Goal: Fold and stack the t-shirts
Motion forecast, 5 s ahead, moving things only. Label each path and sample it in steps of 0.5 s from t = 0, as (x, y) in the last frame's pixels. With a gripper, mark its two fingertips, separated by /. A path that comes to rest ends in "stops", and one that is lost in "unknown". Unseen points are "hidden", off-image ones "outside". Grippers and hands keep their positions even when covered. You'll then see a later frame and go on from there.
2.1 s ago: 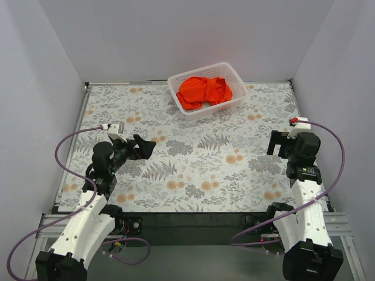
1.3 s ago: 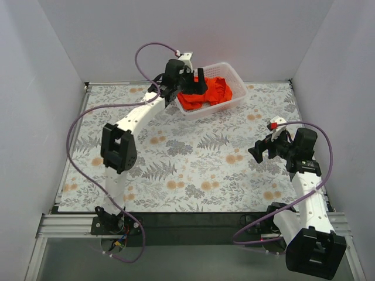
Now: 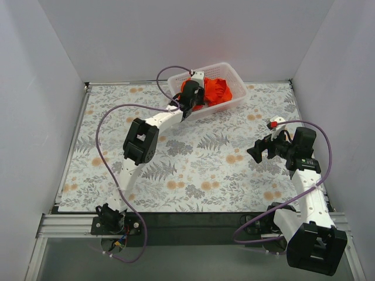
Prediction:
orange t-shirt: (204, 92) (211, 62) (203, 113) (198, 147) (198, 152) stops
white plastic basket: (208, 91) (208, 91) (208, 91) (208, 91) (215, 93) (228, 96) (240, 99) (255, 102) (271, 104) (286, 107) (286, 107)
robot's left gripper: (207, 95)/(207, 95) (211, 27)/(211, 27) (207, 71)/(207, 71) (177, 128)/(189, 123) (151, 151)/(164, 147) (151, 151)/(164, 147) (149, 150)/(163, 146) (149, 150)/(162, 146) (150, 151)/(164, 147) (173, 159)/(183, 157) (186, 164)/(197, 162)
robot's right gripper: (248, 148)/(263, 138) (249, 148)/(264, 138) (251, 148)/(266, 138) (238, 154)/(247, 136) (216, 116)/(214, 97) (216, 115)/(216, 109) (228, 117)/(228, 116) (249, 116)/(250, 115) (255, 104)/(264, 101) (238, 118)/(252, 101) (234, 158)/(242, 140)

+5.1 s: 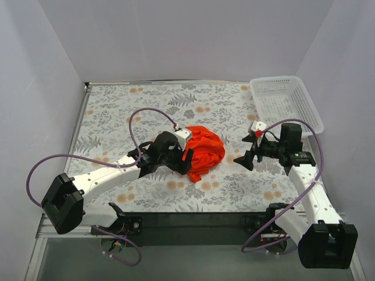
orange t-shirt: (198, 152) (199, 152) (201, 136) (203, 117) (205, 130) (208, 122) (243, 92) (227, 112) (197, 145) (185, 158) (185, 158)
robot's left gripper: (182, 167)/(194, 165) (181, 170)/(189, 169) (207, 124)/(207, 124) (209, 53)/(209, 53) (213, 83)/(213, 83) (200, 86)/(200, 86) (232, 74)/(232, 74) (172, 93)/(172, 93) (121, 121)/(135, 112) (145, 130)/(154, 119) (160, 142)/(167, 133)
robot's right gripper: (234, 158)/(241, 140) (234, 158)/(241, 142) (234, 158)/(242, 142) (234, 150)/(241, 132) (213, 136)/(214, 124) (219, 122)/(219, 122) (300, 37)/(300, 37) (225, 125)/(225, 125) (155, 187)/(150, 174) (212, 120)/(221, 109) (221, 122)/(229, 116)

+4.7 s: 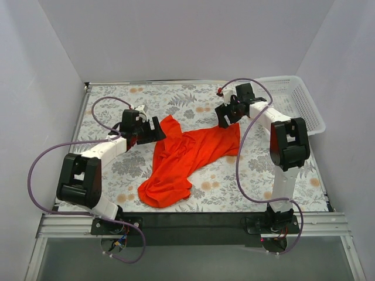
orange t-shirt: (185, 158) (185, 158) (182, 154) (186, 147) (190, 150) (190, 150) (190, 150) (191, 150) (191, 152) (192, 153) (186, 156)
robot's left gripper: (157, 142)/(165, 132) (163, 141)/(163, 141) (153, 127)/(153, 127) (147, 119)/(149, 116) (144, 122)/(151, 112) (151, 129)/(156, 122) (153, 126)/(157, 120) (149, 116)/(149, 116) (117, 88)/(117, 88) (76, 91)/(76, 91) (127, 100)/(127, 100)
robot's right gripper: (220, 124)/(229, 118) (219, 127)/(225, 123) (224, 123)/(224, 123) (244, 177)/(244, 176) (232, 136)/(237, 129) (229, 114)/(235, 112) (231, 120)/(234, 119) (236, 114)/(236, 114) (271, 78)/(271, 78) (321, 58)/(321, 58) (252, 107)/(252, 107)

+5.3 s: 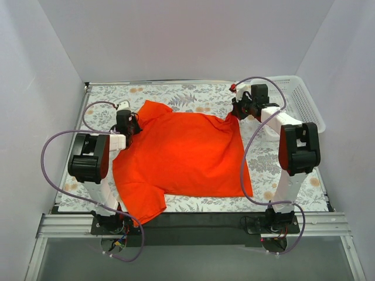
robot's left gripper: (141, 124)/(141, 124) (139, 113)/(139, 113) (139, 122)/(139, 122) (134, 109)/(140, 99) (150, 102)/(155, 94) (155, 103)/(155, 103) (154, 111)/(154, 111) (152, 134)/(161, 130) (151, 134)/(156, 128) (148, 141)/(149, 135) (147, 141)/(147, 137)
robot's right gripper: (232, 112)/(232, 112) (236, 105)/(236, 105) (237, 106)/(237, 106) (231, 102)/(243, 93) (226, 108)/(236, 100) (228, 110)/(237, 104) (231, 114)/(240, 109) (231, 117)/(239, 112) stops

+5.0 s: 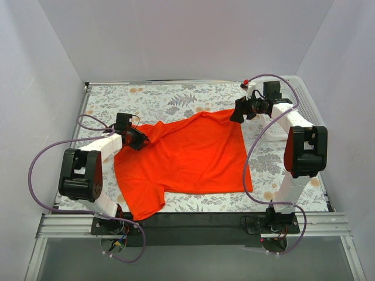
orange t-shirt: (180, 160) (180, 160) (179, 159) (179, 159) (179, 158) (178, 159) (177, 162) (177, 162) (177, 162) (177, 161) (180, 151)
robot's left gripper: (147, 141)/(147, 138) (148, 139)/(148, 139) (145, 120)/(145, 120) (146, 113)/(146, 113) (146, 114)/(146, 114) (145, 114)/(145, 114) (145, 114)/(145, 114) (145, 114)/(145, 114) (145, 114)/(145, 114) (145, 114)/(145, 114) (140, 103)/(140, 103)
robot's right gripper: (231, 118)/(239, 113) (231, 118)/(239, 113) (233, 114)/(241, 109) (230, 105)/(236, 102) (235, 109)/(237, 108) (233, 119)/(233, 119) (226, 152)/(230, 146) (233, 143)/(237, 138) (231, 152)/(235, 148) (231, 152)/(233, 150) (240, 110)/(240, 110)

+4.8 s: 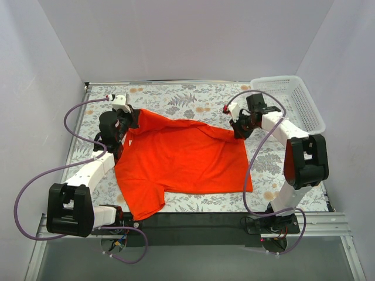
orange t-shirt: (177, 161) (185, 136) (164, 77) (180, 127) (186, 148) (187, 145) (183, 107) (164, 97) (183, 147) (178, 159) (179, 149)
robot's left gripper: (143, 111)/(143, 111) (120, 77)/(120, 77) (46, 41)/(46, 41) (72, 47)/(72, 47) (136, 94)/(136, 94) (140, 87)/(140, 87) (113, 54)/(113, 54) (33, 60)/(33, 60) (91, 53)/(91, 53) (139, 97)/(139, 97) (132, 90)/(132, 90)
robot's right gripper: (235, 137)/(235, 137) (259, 76)/(259, 76) (316, 33)/(316, 33) (285, 50)/(285, 50) (238, 103)/(238, 103) (238, 94)/(238, 94) (252, 62)/(252, 62) (330, 32)/(330, 32) (268, 66)/(268, 66) (233, 105)/(233, 105) (227, 92)/(227, 92)

